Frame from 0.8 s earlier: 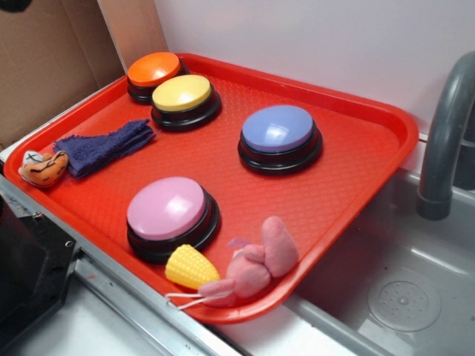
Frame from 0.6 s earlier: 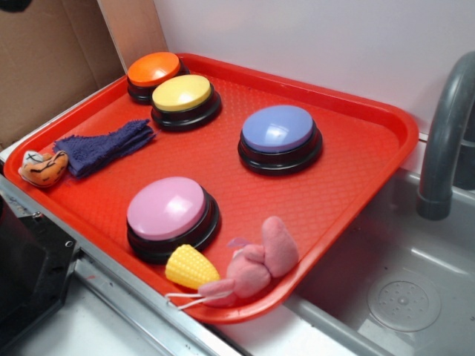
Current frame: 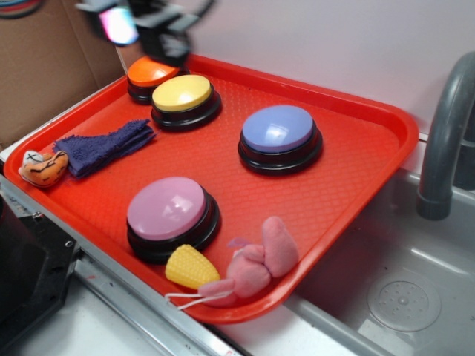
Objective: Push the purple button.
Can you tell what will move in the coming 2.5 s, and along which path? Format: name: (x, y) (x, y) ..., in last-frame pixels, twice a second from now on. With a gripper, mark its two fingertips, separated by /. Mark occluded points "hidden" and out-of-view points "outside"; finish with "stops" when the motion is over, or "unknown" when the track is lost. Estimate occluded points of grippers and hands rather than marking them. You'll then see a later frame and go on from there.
robot's right gripper: (122, 42)/(164, 54) (214, 72)/(262, 93) (232, 96)/(272, 117) (258, 112)/(299, 130) (230, 75)/(265, 99) (216, 36)/(248, 60)

